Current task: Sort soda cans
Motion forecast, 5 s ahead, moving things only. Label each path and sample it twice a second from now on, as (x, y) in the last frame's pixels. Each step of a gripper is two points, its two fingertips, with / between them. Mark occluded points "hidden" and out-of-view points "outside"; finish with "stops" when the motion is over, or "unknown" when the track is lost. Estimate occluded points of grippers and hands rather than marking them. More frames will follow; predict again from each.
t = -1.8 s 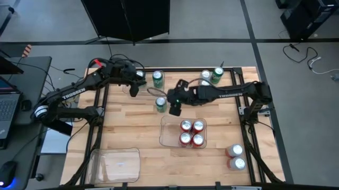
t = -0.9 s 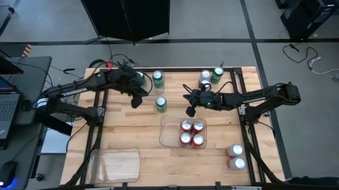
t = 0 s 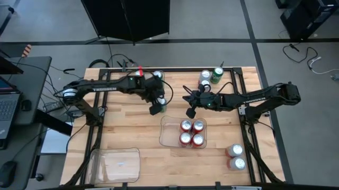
robot's left gripper: (159, 97)/(162, 108) (161, 96)/(165, 108) (162, 93)/(166, 105) (158, 92)/(163, 103) (159, 94)/(164, 105) (159, 94)/(164, 105) (157, 98)/(161, 107) (159, 101)/(160, 105) (165, 98)/(166, 102) (166, 99)/(167, 103) (166, 97)/(170, 106)
robot's right gripper: (183, 98)/(183, 98) (183, 98)/(183, 98) (182, 99)/(182, 99) (182, 99)/(182, 99) (182, 99)/(182, 99) (182, 99)/(182, 99) (182, 99)/(182, 99) (182, 99)/(182, 99) (177, 102)/(177, 102) stops

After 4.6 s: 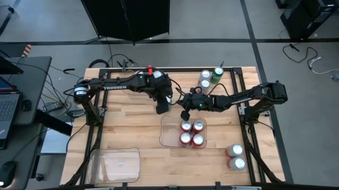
green soda can: (166, 103) (166, 103) (166, 101) (166, 100) (165, 98) (163, 95) (161, 92) (149, 89) (140, 87) stops
robot's left gripper: (166, 99)/(167, 105) (166, 97)/(170, 107) (166, 93)/(169, 103) (164, 93)/(168, 104) (165, 95)/(169, 105) (166, 97)/(169, 105) (163, 92)/(166, 101) (144, 81)/(149, 89) (136, 80)/(142, 87) (137, 83)/(143, 89) (138, 83)/(144, 89)

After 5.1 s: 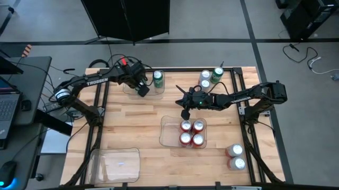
robot's left gripper: (137, 83)/(145, 90) (138, 81)/(146, 89) (141, 73)/(148, 83) (146, 70)/(152, 81) (147, 71)/(152, 82) (147, 71)/(152, 82) (147, 71)/(153, 82) (147, 71)/(152, 82) (147, 71)/(153, 82) (145, 72)/(151, 82) (150, 74)/(152, 80)
robot's right gripper: (176, 102)/(176, 102) (175, 103)/(176, 102) (182, 94)/(184, 90) (208, 73)/(217, 69) (208, 70)/(218, 68) (208, 68)/(218, 67) (210, 69)/(221, 67) (211, 69)/(221, 67) (213, 69)/(224, 68) (212, 70)/(221, 69) (218, 64)/(226, 63)

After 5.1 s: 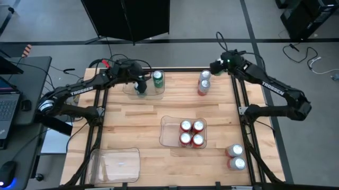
green soda can: (219, 68) (190, 70) (161, 80) (158, 84) (157, 87) stops
robot's left gripper: (150, 74)/(152, 77) (146, 77)/(146, 77) (140, 78)/(140, 78) (140, 79)/(140, 79) (140, 79)/(140, 79) (140, 79)/(140, 79) (140, 79)/(140, 79) (140, 80)/(140, 81) (131, 82)/(131, 82) (138, 83)/(138, 83) (138, 84)/(138, 84)
robot's right gripper: (216, 62)/(224, 60) (188, 65)/(195, 61) (158, 77)/(163, 71) (154, 81)/(158, 75) (152, 87)/(157, 81) (151, 89)/(157, 81) (147, 91)/(153, 80) (157, 90)/(158, 87) (172, 95)/(172, 94) (199, 87)/(200, 86) (200, 83)/(211, 79)

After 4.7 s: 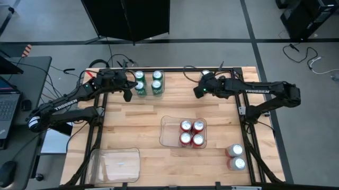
silver and red soda can: (204, 88) (204, 88) (203, 88) (185, 85) (170, 94) (155, 105) (147, 111) stops
robot's right gripper: (202, 85)/(206, 83) (199, 83)/(211, 79) (199, 87)/(209, 84) (185, 86)/(192, 80) (155, 101)/(159, 92) (143, 114)/(146, 105) (144, 115)/(147, 106) (144, 116)/(147, 104) (150, 105)/(154, 91) (186, 86)/(195, 75) (198, 77)/(210, 70)

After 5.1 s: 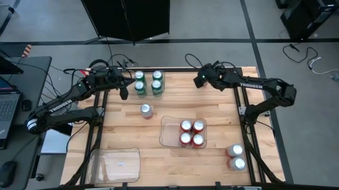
silver and red soda can: (147, 111) (147, 111) (147, 111) (147, 111) (142, 113) (138, 115) (135, 116) stops
silver and red soda can: (204, 78) (202, 80) (179, 88) (161, 106) (153, 109) (150, 112) (147, 114) stops
robot's left gripper: (135, 80)/(135, 80) (135, 80)/(135, 80) (135, 80)/(135, 80) (135, 80)/(135, 80) (135, 82)/(135, 82) (134, 84)/(134, 84) (134, 84)/(134, 84) (134, 84)/(134, 84) (136, 89)/(136, 89) (132, 99)/(132, 99) (133, 112)/(133, 113)
robot's right gripper: (200, 75)/(211, 70) (197, 80)/(206, 75) (177, 89)/(183, 82) (159, 108)/(161, 99) (152, 112)/(153, 103) (146, 119)/(146, 109) (146, 120)/(147, 108) (146, 118)/(147, 108) (154, 111)/(154, 102) (168, 105)/(168, 105) (173, 106)/(173, 106)

